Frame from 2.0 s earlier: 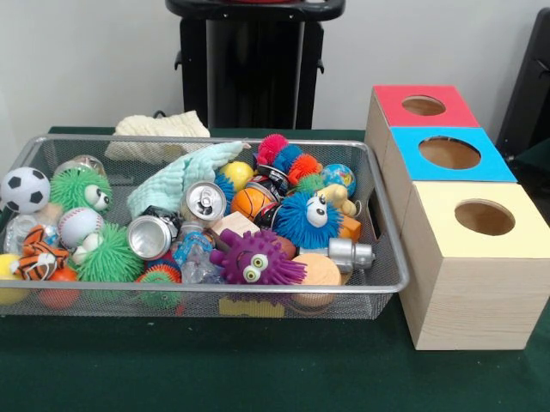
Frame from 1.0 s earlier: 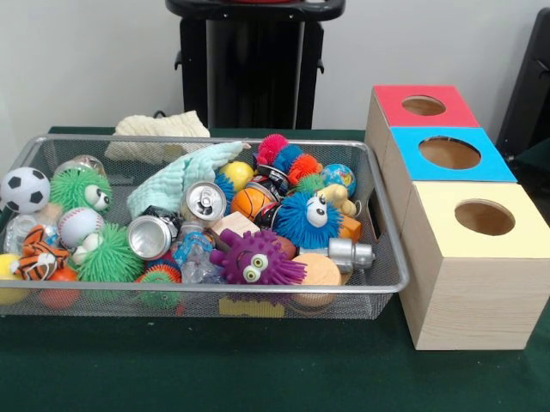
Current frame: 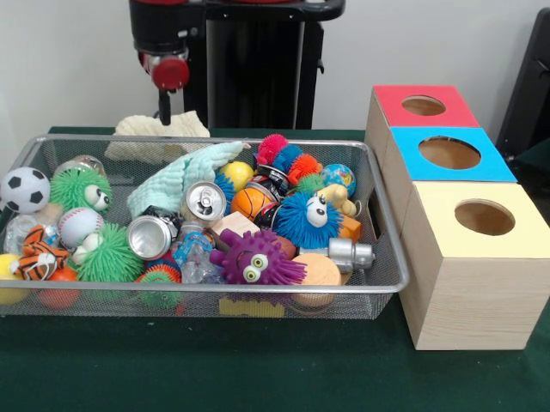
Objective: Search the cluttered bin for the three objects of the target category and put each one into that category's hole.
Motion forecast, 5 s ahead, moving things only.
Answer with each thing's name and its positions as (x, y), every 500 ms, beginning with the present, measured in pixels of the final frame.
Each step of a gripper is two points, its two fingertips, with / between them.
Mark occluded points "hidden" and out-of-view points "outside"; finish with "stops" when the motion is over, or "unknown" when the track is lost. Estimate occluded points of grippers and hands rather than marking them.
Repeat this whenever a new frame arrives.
gripper: (165, 122)/(165, 122) (184, 136)/(184, 136) (191, 149)/(191, 149) (191, 150)/(191, 150) (170, 112)/(170, 112) (158, 92)/(158, 92) (154, 97)/(154, 97) (139, 112)/(139, 112) (144, 122)/(144, 122) (145, 130)/(145, 130) (145, 130)/(145, 130)

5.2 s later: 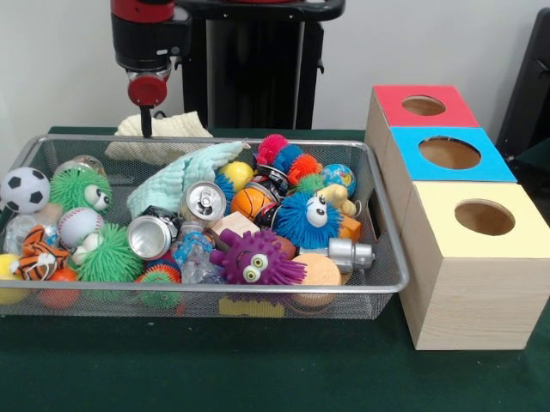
mint green cloth: (179, 179) (179, 179) (179, 179) (179, 179) (179, 179) (179, 179) (179, 179) (179, 179) (181, 178) (199, 175) (239, 173)
crushed silver can: (203, 204) (203, 204) (203, 204) (203, 204) (203, 204) (203, 204) (203, 204) (203, 204) (203, 204) (212, 205) (233, 209)
gripper: (144, 130)/(144, 130) (147, 128)/(147, 128) (158, 116)/(158, 116) (141, 105)/(141, 105) (115, 113)/(115, 113) (74, 139)/(74, 139) (95, 188)/(95, 188) (100, 197)/(100, 197) (128, 185)/(128, 185) (189, 176)/(189, 176) (242, 178)/(242, 178)

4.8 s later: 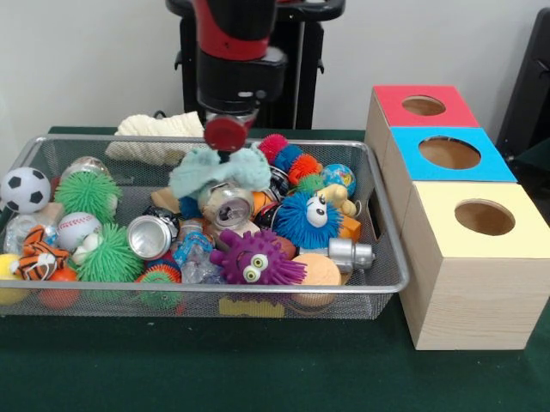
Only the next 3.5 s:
mint green cloth: (220, 170) (267, 179) (271, 178) (236, 186) (144, 183) (77, 188) (79, 191) (90, 197)
green spiky ball with eyes: (88, 197) (88, 197) (88, 197) (88, 197) (85, 197) (62, 182) (63, 182) (68, 183)
crushed silver can: (226, 205) (243, 214) (243, 215) (230, 222) (201, 215) (205, 215) stops
blue spiky ball with eyes: (308, 220) (308, 221) (308, 221) (299, 221) (288, 221) stops
blue spiky ball with eyes: (206, 196) (204, 197) (204, 197) (189, 197) hidden (148, 190) (149, 190) (153, 190)
small orange basketball: (253, 206) hidden hidden hidden (210, 197) stops
crushed black can: (154, 233) (154, 233) (154, 233) (148, 234) (142, 227) (145, 227) stops
crushed black and red can: (269, 194) (269, 194) (269, 194) hidden (245, 204) stops
white baseball: (81, 233) (81, 233) (81, 233) (81, 233) (78, 233) (77, 233) (78, 236) (74, 243)
gripper: (218, 176)/(218, 176) (290, 179)/(290, 179) (334, 180)/(334, 180) (253, 203)/(253, 203) (158, 205)/(158, 205) (73, 225)/(73, 225) (83, 227)/(83, 227) (95, 216)/(95, 216)

